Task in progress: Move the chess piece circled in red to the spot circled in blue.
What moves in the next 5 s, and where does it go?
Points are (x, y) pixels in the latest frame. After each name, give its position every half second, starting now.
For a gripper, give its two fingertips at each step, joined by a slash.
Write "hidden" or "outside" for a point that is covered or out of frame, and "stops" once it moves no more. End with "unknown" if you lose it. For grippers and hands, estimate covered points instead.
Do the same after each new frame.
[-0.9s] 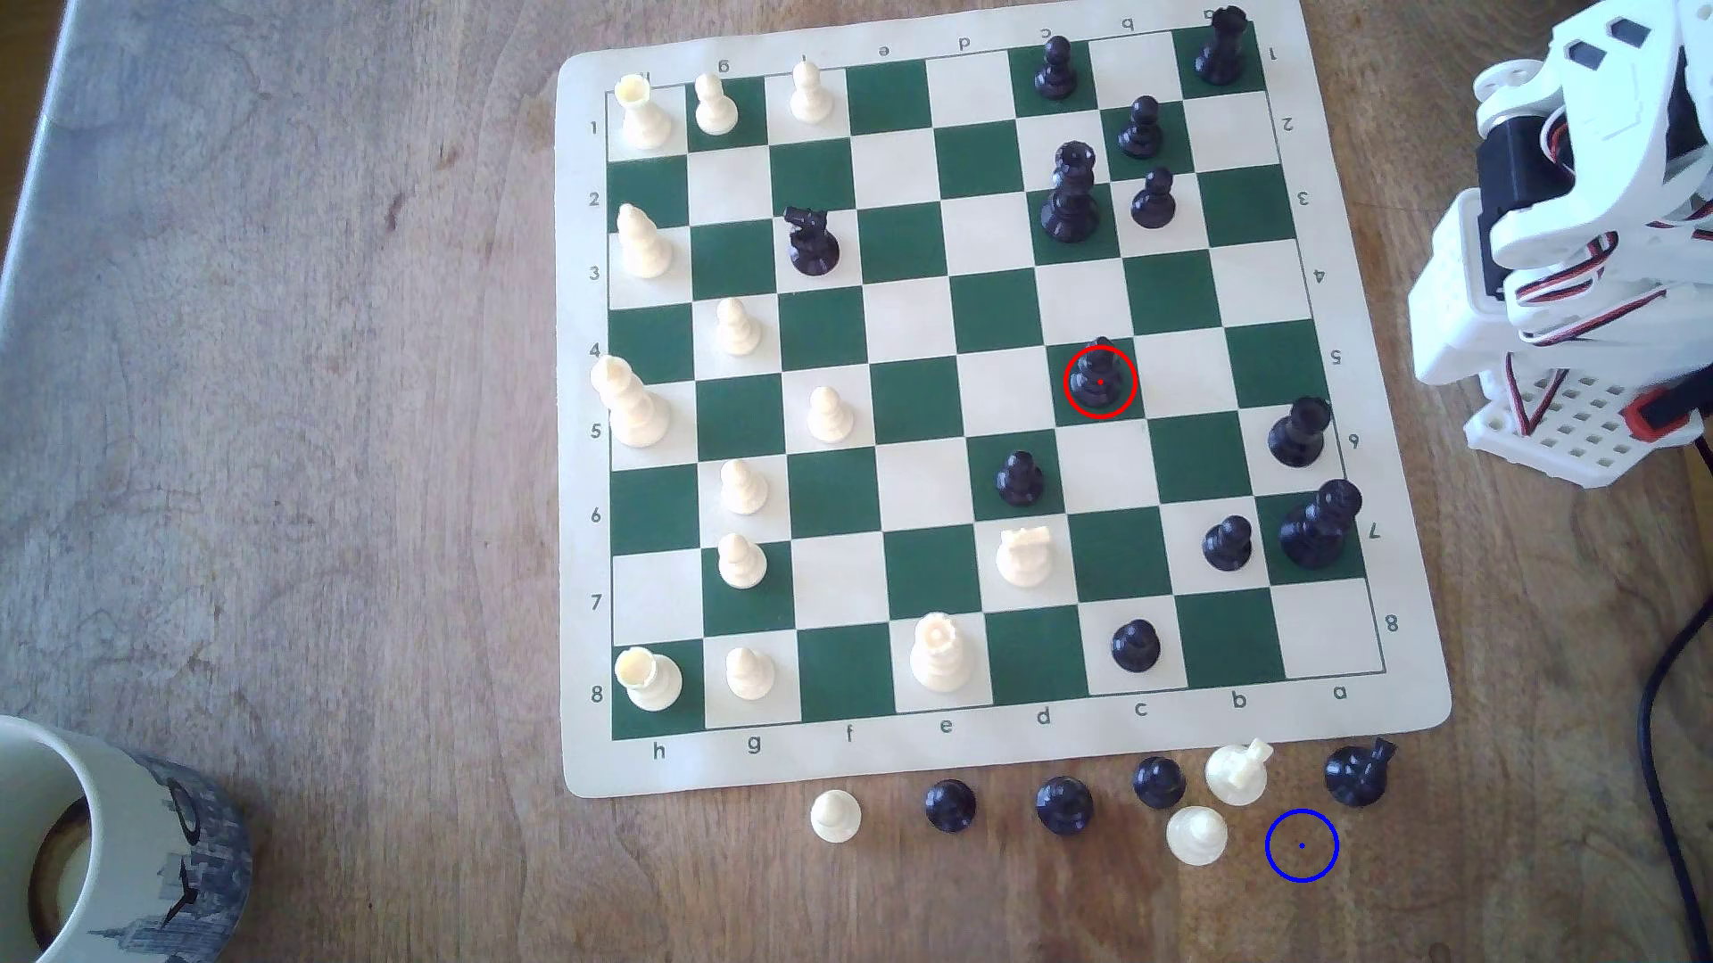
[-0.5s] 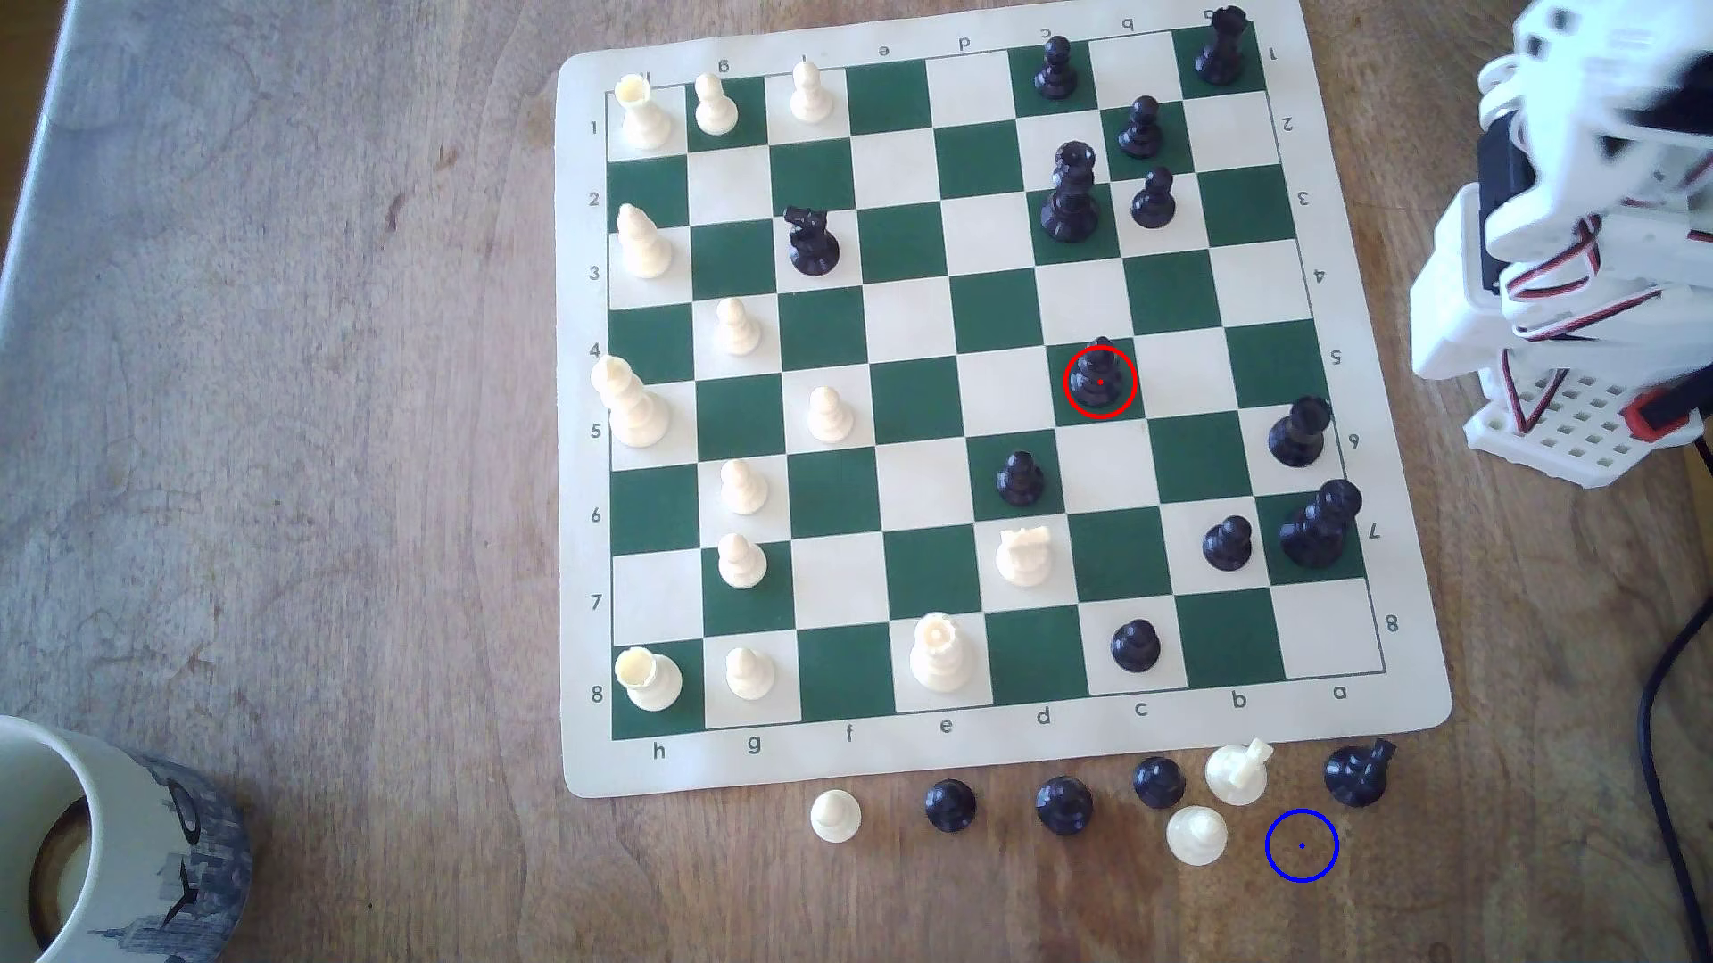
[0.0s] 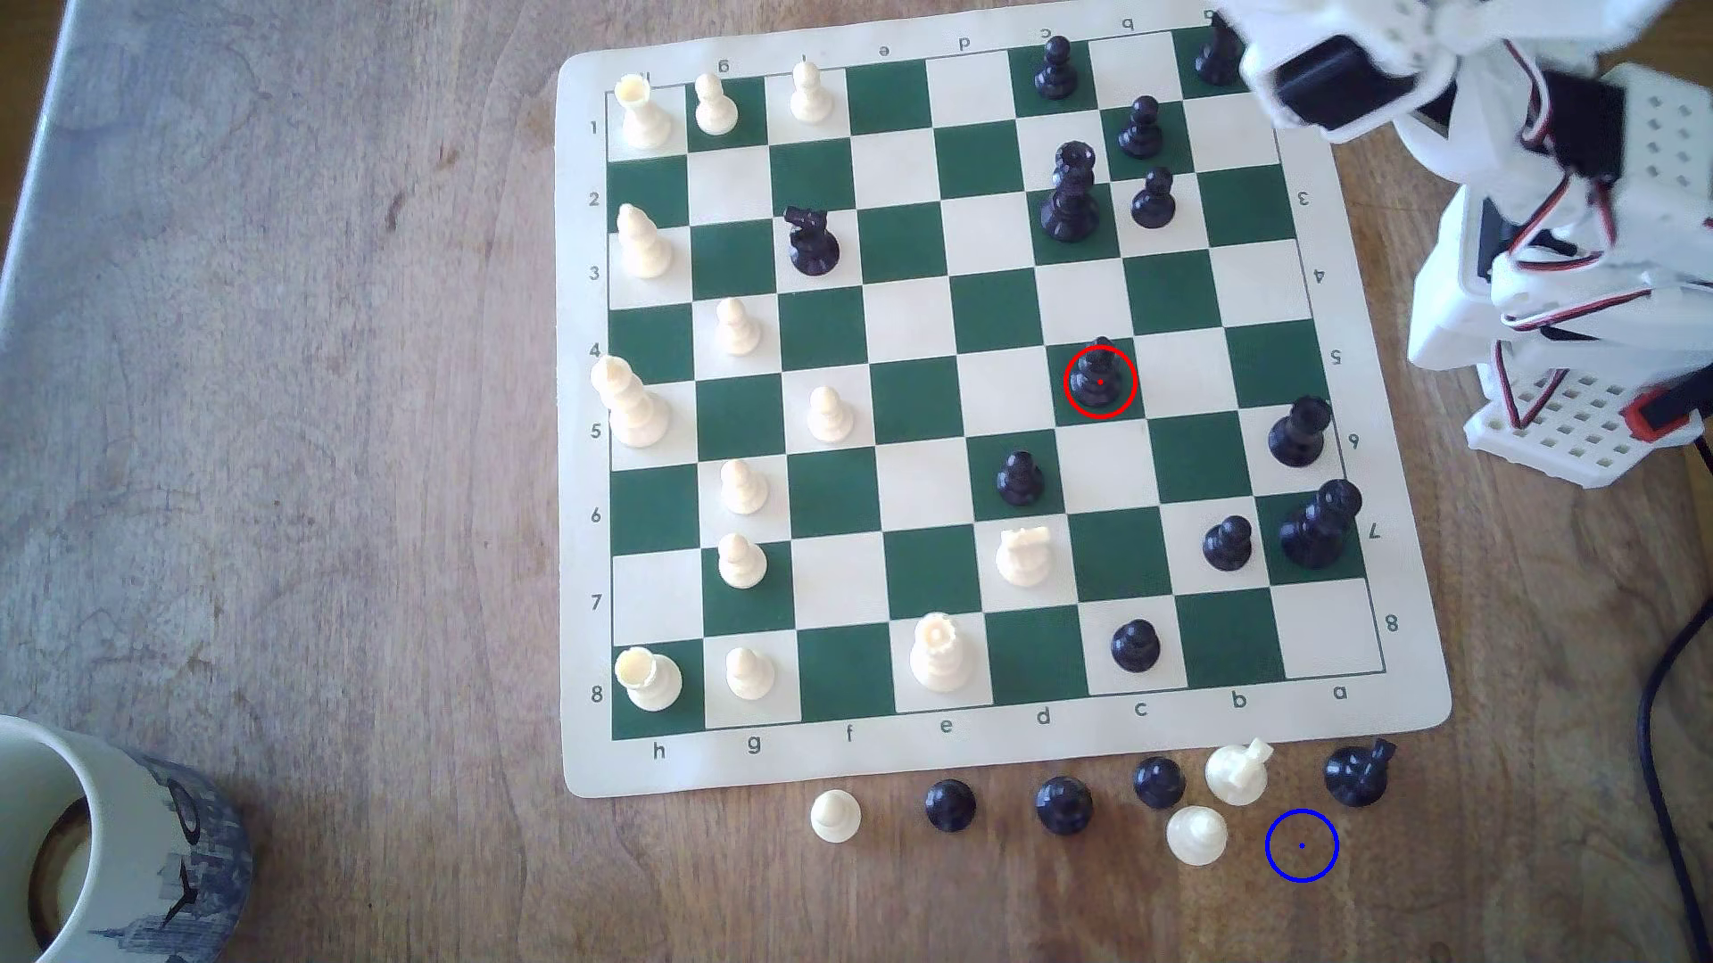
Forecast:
gripper: outside (1098, 68)/(1097, 89) (1126, 226)/(1131, 274) (1097, 263)/(1100, 309) (1099, 304)/(1103, 347) (1075, 327)/(1080, 369) (1076, 341)/(1081, 381) (1079, 347)/(1083, 377) (1104, 353)/(1107, 371) (1129, 312)/(1135, 332) (1288, 611)/(1308, 626)

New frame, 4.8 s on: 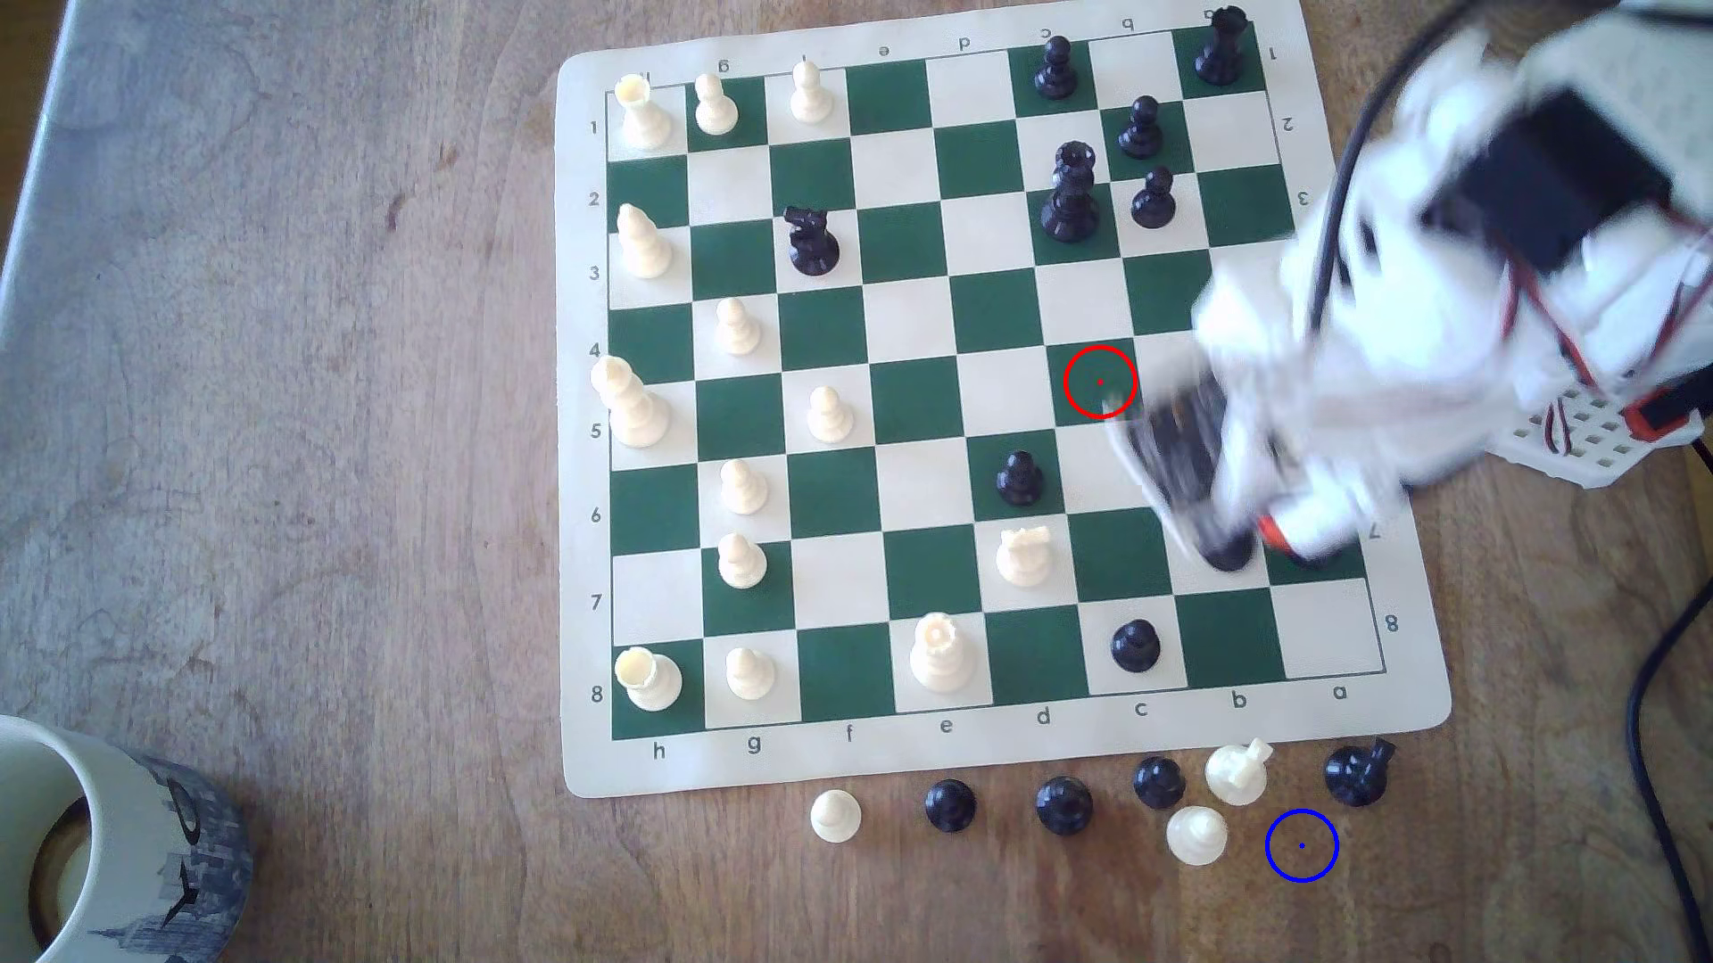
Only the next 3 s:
gripper: (1242, 508)/(1259, 526) (1311, 715)/(1333, 728) (1338, 822)/(1361, 835) (1313, 817)/(1333, 829) (1315, 823)/(1336, 834) (1315, 818)/(1335, 829) (1306, 822)/(1355, 852)

